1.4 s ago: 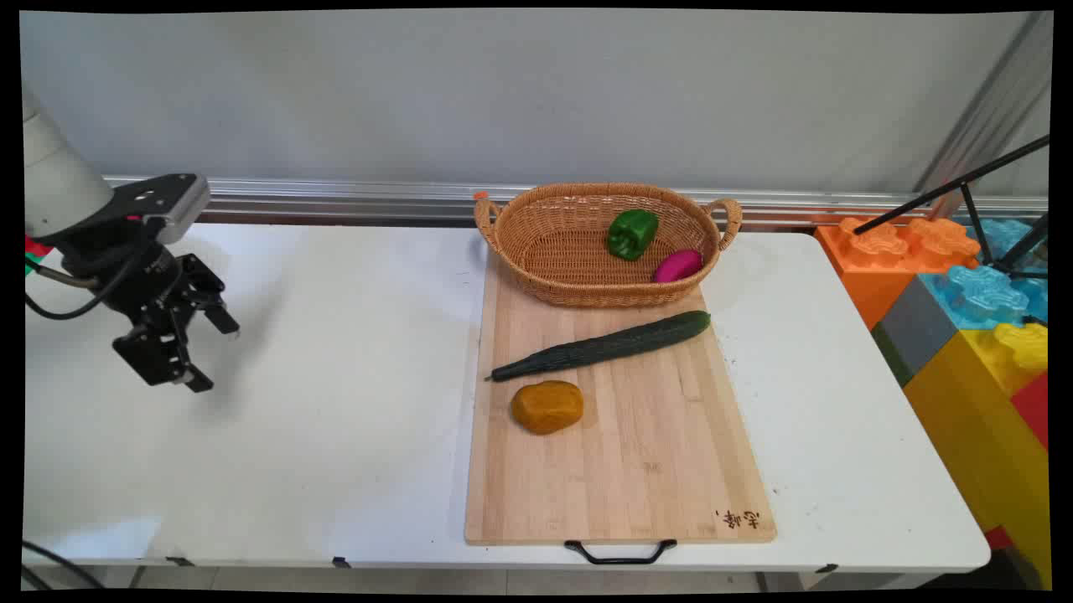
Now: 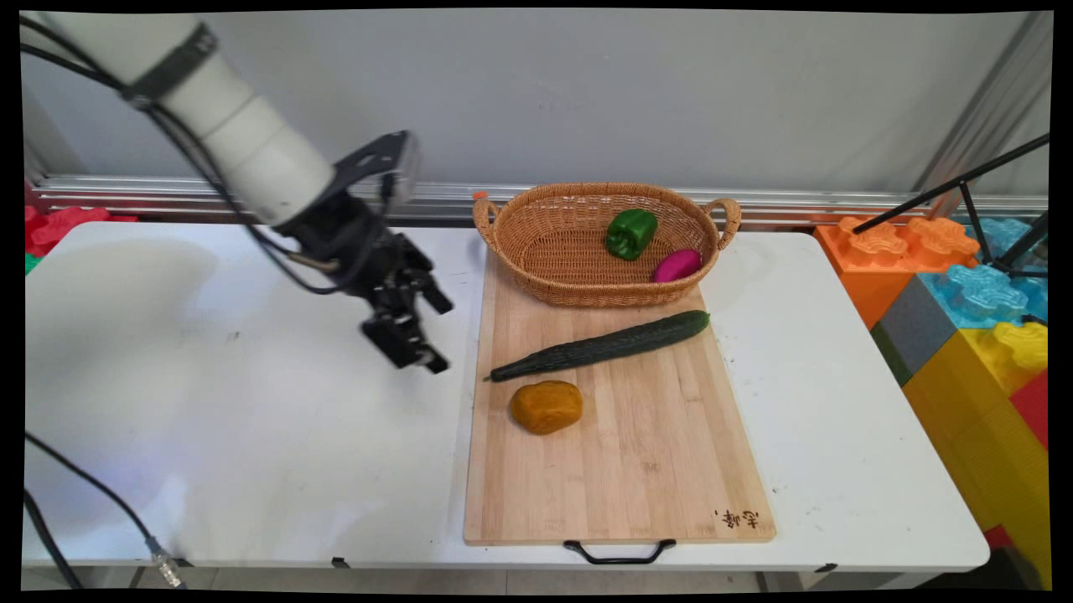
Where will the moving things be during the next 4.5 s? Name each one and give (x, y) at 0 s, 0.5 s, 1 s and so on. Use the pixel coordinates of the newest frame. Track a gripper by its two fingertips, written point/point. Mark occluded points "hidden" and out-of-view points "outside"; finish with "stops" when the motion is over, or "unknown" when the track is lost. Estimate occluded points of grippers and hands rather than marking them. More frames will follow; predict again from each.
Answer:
yellow-brown potato: (547, 405) (547, 405) (547, 405) (547, 405) (551, 398) (561, 378) (583, 275) (555, 180) (556, 200) (560, 228)
robot gripper: (443, 368)/(448, 308) (502, 382)/(498, 323) (542, 405)/(531, 347) (550, 416)/(539, 371) (560, 413)/(547, 377) (571, 392)/(558, 358) (593, 286)/(580, 256) (570, 187)/(560, 165) (575, 204)/(561, 178) (583, 228)/(565, 198)

